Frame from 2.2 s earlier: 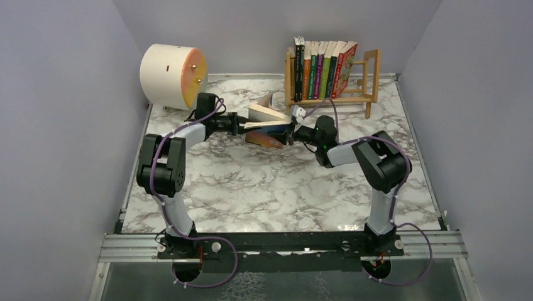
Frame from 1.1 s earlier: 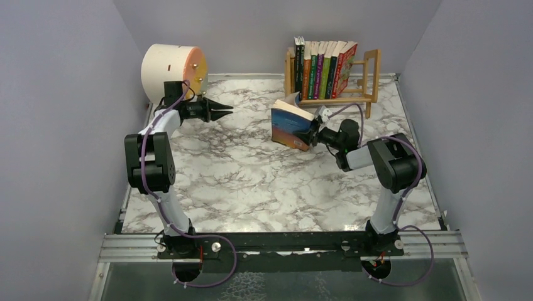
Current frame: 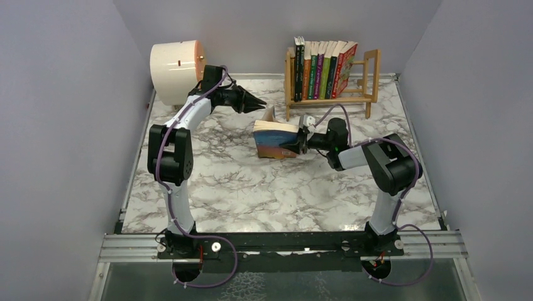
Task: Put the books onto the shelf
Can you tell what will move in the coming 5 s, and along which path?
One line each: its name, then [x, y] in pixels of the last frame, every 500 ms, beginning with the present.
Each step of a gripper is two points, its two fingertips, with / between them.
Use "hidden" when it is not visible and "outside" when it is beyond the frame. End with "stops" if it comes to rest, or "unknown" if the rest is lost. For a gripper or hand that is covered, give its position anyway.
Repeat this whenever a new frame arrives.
robot's left gripper: [264, 104]/[264, 103] [265, 114]/[265, 113] [268, 113]/[269, 112] [270, 119]/[270, 118] [277, 115]/[277, 115] [264, 109]/[264, 109] [246, 96]/[246, 95] [249, 99]/[249, 98] [259, 99]/[259, 98] [261, 109]/[262, 109] [266, 111]/[267, 111]
robot's right gripper: [279, 145]/[279, 141] [278, 140]/[278, 137] [277, 139]/[278, 135] [276, 137]/[277, 133] [276, 137]/[277, 134] [276, 136]/[277, 132] [277, 133]/[278, 130] [277, 133]/[278, 130] [277, 133]/[278, 130] [274, 138]/[283, 122] [273, 139]/[282, 123]

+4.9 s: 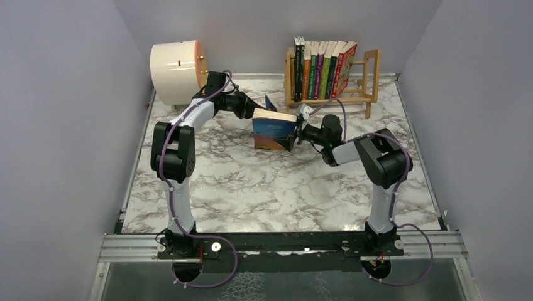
blue and orange paperback book: [274, 128] [274, 128] [274, 129] [274, 129] [274, 129] [274, 126] [276, 123] [285, 117] [306, 81] [335, 49] [355, 48]
robot's left gripper: [266, 111]/[266, 111] [270, 113]/[270, 112] [270, 115]/[271, 115] [270, 124]/[270, 123] [272, 131]/[272, 130] [258, 129]/[258, 129] [246, 120]/[246, 120] [251, 114]/[251, 114] [274, 102]/[274, 101] [276, 103]/[276, 103] [275, 110]/[275, 110]
robot's right gripper: [273, 139]/[282, 123] [272, 137]/[281, 121] [272, 137]/[280, 120] [271, 137]/[279, 120] [271, 136]/[279, 120] [272, 135]/[278, 121] [274, 129]/[276, 126] [282, 131]/[284, 129] [299, 99]/[303, 97] [332, 51]/[336, 50] [353, 57]/[358, 57]

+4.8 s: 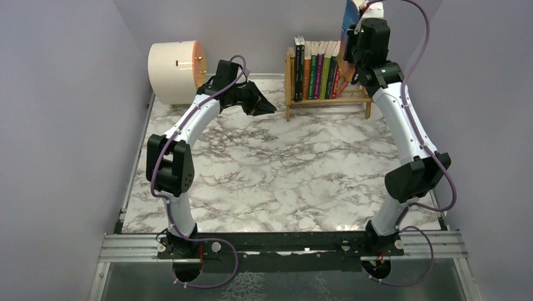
blue and orange paperback book: [352, 40] [359, 59] [362, 70] [360, 70] [358, 70] [357, 69] [355, 68] [353, 67] stops
robot's left gripper: [275, 110]/[275, 109] [274, 114]/[274, 114] [271, 113]/[271, 112] [259, 103]/[259, 103] [252, 110]/[252, 110] [252, 110]/[252, 110] [253, 110]/[253, 110] stops
robot's right gripper: [350, 45]/[355, 45] [360, 74]/[365, 74] [361, 71]/[365, 71] [356, 74]/[360, 74] [355, 77]/[359, 78] [358, 73]/[362, 73] [350, 72]/[354, 72] [347, 71]/[351, 72] [344, 71]/[348, 71] [342, 63]/[352, 65] [346, 50]/[358, 52]

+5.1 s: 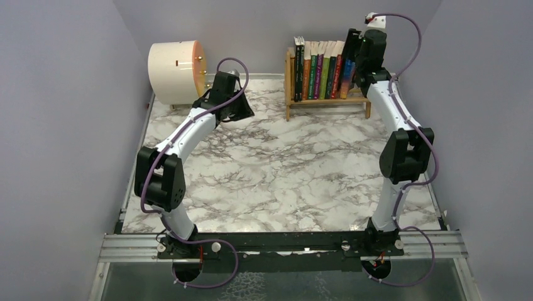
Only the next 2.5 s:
robot's left gripper: [252, 114]/[253, 114] [243, 109]/[264, 102] [240, 110]/[260, 103] stops
robot's right gripper: [346, 45]/[362, 47] [321, 42]/[348, 43] [294, 107]/[318, 104] [276, 126]/[299, 120] [274, 126]/[298, 119] [272, 128]/[295, 121]

